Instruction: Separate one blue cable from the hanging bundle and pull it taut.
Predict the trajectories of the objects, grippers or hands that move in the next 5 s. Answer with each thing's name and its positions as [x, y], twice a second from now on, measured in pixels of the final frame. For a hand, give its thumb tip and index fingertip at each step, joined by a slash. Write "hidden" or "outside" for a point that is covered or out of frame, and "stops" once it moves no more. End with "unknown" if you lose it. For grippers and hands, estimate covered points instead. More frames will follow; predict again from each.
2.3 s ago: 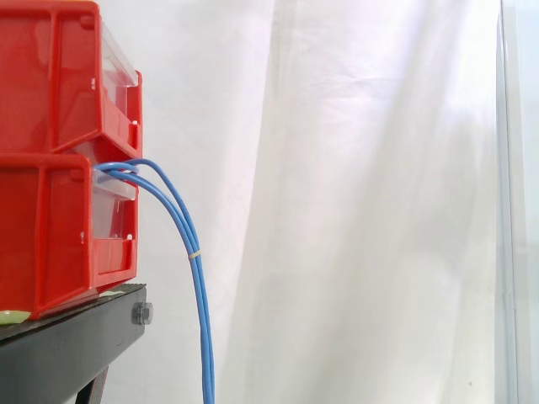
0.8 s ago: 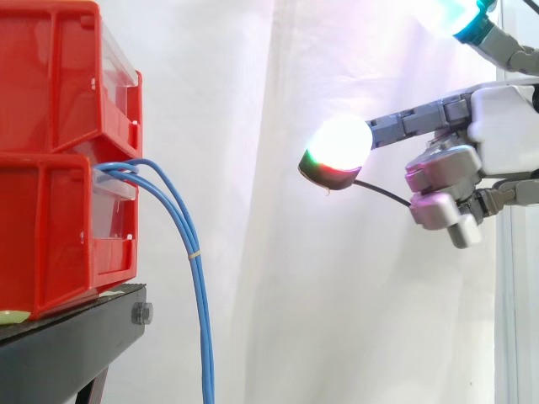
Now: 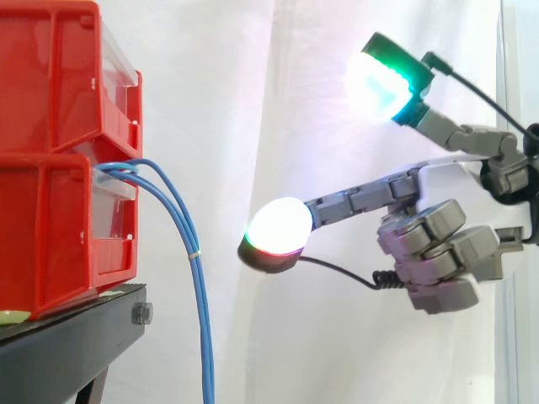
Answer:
blue cable: [199, 257] [199, 257] [199, 257] [201, 257] [208, 255] [216, 252] [224, 249] [230, 246] [234, 241] [247, 231] [271, 216]
blue cable with yellow band: [193, 257] [193, 257] [193, 257] [195, 256] [202, 253] [209, 250] [215, 247] [222, 244] [230, 238] [248, 230] [275, 213]
blue cable with loose yellow band: [195, 254] [195, 254] [195, 254] [197, 254] [205, 251] [212, 248] [218, 246] [225, 242] [233, 237] [250, 230] [275, 214]
five-fingered robot hand: [351, 65]/[250, 229] [323, 71]/[217, 228] [287, 97]/[174, 260] [263, 112]/[146, 298] [261, 95]/[147, 295] [261, 84]/[157, 292] [263, 88]/[170, 294] [260, 91]/[181, 284] [252, 75]/[187, 262] [250, 56]/[203, 237] [259, 30]/[225, 203]

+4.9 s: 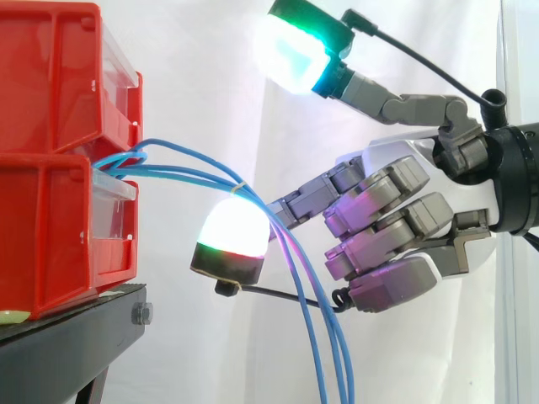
blue cable: [267, 218] [283, 208] [289, 202] [290, 202] [291, 202] [297, 199] stops
blue cable with yellow band: [271, 215] [290, 201] [299, 193] [300, 193] [302, 193] [306, 190] [305, 191] [306, 191] [300, 193] [302, 191] [304, 189]
blue cable with loose yellow band: [271, 216] [290, 202] [298, 194] [300, 194] [301, 194] [305, 191] [304, 192] [305, 192] [300, 194] [301, 192] [303, 190]
five-fingered robot hand: [259, 32]/[221, 207] [256, 39]/[235, 180] [248, 61]/[239, 165] [250, 80]/[241, 164] [257, 94]/[243, 165] [248, 121]/[251, 163] [255, 85]/[252, 163] [250, 96]/[253, 164] [250, 133]/[251, 167] [245, 122]/[250, 164] [240, 109]/[249, 161]

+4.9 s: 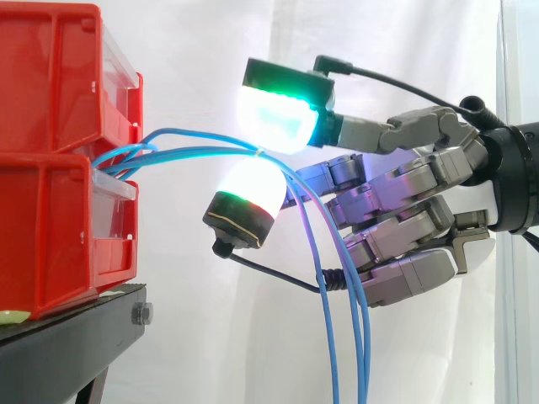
five-fingered robot hand: [239, 106]/[249, 161] [245, 121]/[250, 162] [252, 149]/[248, 164] [252, 82]/[248, 162] [248, 115]/[248, 163] [250, 117]/[248, 162] [248, 99]/[248, 161] [245, 122]/[248, 160] [253, 130]/[249, 157] [242, 120]/[248, 157] [255, 137]/[248, 157]

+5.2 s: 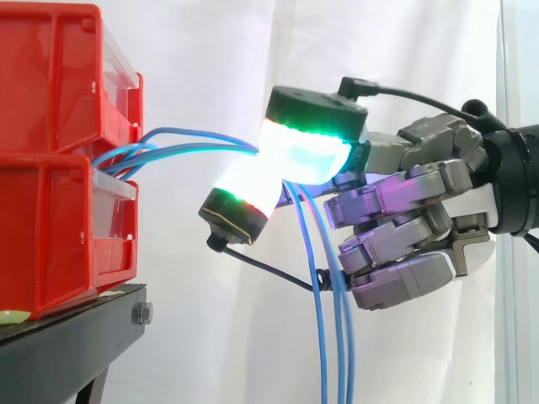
blue cable with yellow band: [299, 189] [304, 187] [302, 191] [283, 208] [264, 226] [264, 226] [264, 226] [262, 228] [243, 238] [210, 252] [197, 258]
five-fingered robot hand: [260, 144]/[248, 157] [243, 82]/[248, 157] [244, 122]/[248, 157] [245, 102]/[249, 158] [247, 82]/[250, 158] [244, 120]/[250, 159] [248, 95]/[250, 160] [247, 106]/[250, 161] [261, 141]/[251, 163] [255, 125]/[251, 163] [245, 124]/[251, 166]

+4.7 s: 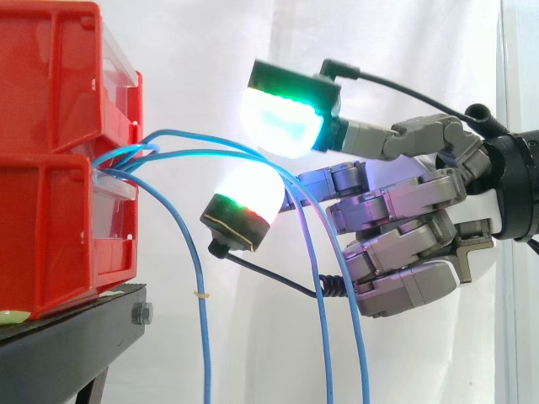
blue cable: [296, 202] [296, 203] [298, 203] [306, 204] [307, 205] [302, 204] [296, 203] [295, 204] [295, 204] [293, 205] [285, 212]
blue cable with loose yellow band: [307, 193] [301, 197] [309, 194] [312, 195] [310, 197] [309, 196] [309, 194] [307, 195] [307, 194] [306, 198] [294, 211]
five-fingered robot hand: [243, 108]/[251, 163] [246, 135]/[252, 167] [251, 83]/[253, 166] [243, 125]/[253, 170] [242, 136]/[254, 172] [245, 114]/[254, 170] [247, 86]/[254, 166] [245, 119]/[253, 167] [269, 140]/[254, 166] [250, 98]/[257, 174] [257, 175]/[265, 204]

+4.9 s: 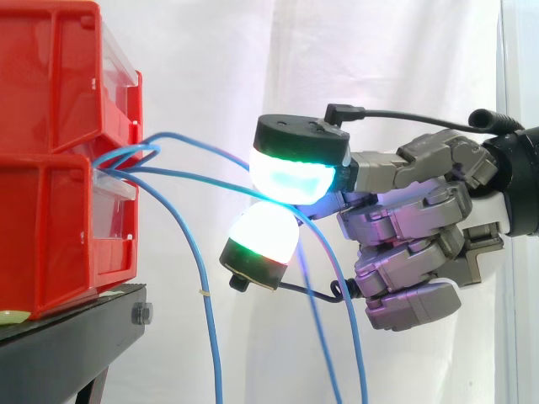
blue cable: [286, 212] [279, 214] [280, 213] [281, 208] [282, 205] [284, 203] [283, 205] [288, 200] [297, 188] [305, 180] [309, 177]
blue cable with yellow band: [200, 258] [200, 258] [200, 258] [198, 258] [188, 261] [181, 263] [181, 263] [181, 263] [181, 263] [186, 262] [192, 261]
blue cable with loose yellow band: [295, 211] [293, 211] [290, 213] [261, 223] [211, 231] [171, 238] [171, 238] [171, 238] [167, 232] [193, 239] [222, 251]
five-fingered robot hand: [252, 172]/[265, 205] [278, 189]/[266, 204] [247, 124]/[266, 202] [245, 157]/[260, 188] [238, 128]/[258, 176] [234, 112]/[255, 169] [240, 148]/[257, 178] [235, 111]/[259, 168] [241, 106]/[266, 151] [253, 125]/[271, 139] [261, 129]/[273, 135]

